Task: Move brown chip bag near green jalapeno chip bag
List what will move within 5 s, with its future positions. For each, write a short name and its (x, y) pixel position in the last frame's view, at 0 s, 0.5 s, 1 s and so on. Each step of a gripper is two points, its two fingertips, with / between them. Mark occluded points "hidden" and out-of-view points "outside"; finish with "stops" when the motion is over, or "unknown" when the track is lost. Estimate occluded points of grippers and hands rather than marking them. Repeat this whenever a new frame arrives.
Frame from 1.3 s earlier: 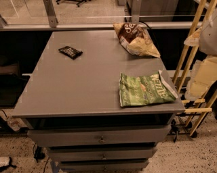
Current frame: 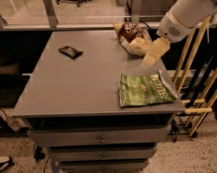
robot gripper: (145, 68)/(143, 64) (144, 67)/(142, 63) (141, 63)/(140, 59) (137, 56)/(135, 52) (135, 54)/(132, 48) (130, 54)/(129, 47) (130, 52)/(129, 45) (133, 48)/(132, 45) (135, 44)/(133, 41) (139, 40)/(137, 37) (143, 37)/(141, 33)

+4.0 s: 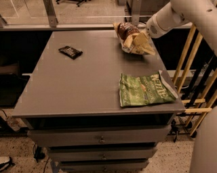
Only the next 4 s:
brown chip bag: (133, 40) (136, 40) (138, 41) (142, 44) (145, 47) (144, 49) (142, 56) (139, 66) (139, 66)
robot gripper: (135, 44)/(133, 41) (139, 40)/(137, 37) (143, 37)/(141, 33) (148, 36)/(146, 33) (150, 39)/(148, 35) (148, 41)/(146, 37) (142, 46)/(140, 42) (141, 54)/(139, 50) (145, 59)/(143, 55)

